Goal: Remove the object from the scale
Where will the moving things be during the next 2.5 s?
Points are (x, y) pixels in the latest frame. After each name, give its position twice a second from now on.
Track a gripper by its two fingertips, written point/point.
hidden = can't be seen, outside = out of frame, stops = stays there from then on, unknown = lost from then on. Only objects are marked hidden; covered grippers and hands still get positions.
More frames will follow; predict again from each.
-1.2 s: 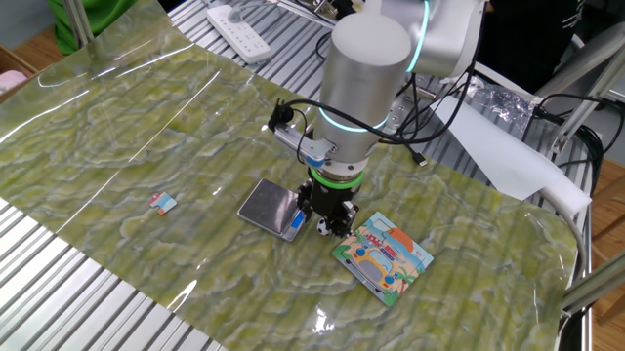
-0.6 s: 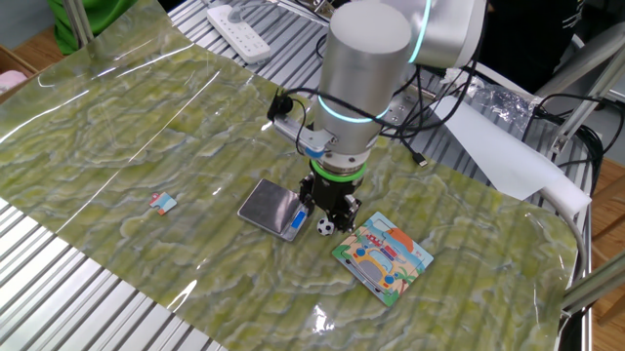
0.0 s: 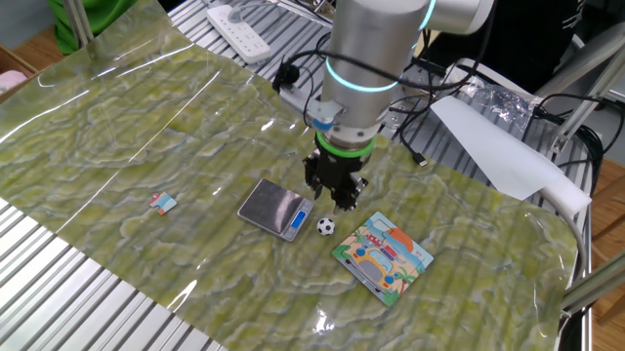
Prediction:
gripper: (340, 214)/(318, 198) (332, 196)/(324, 191) (327, 171)/(327, 171) (323, 154)/(323, 154) (314, 137)/(314, 137) (314, 135)/(314, 135)

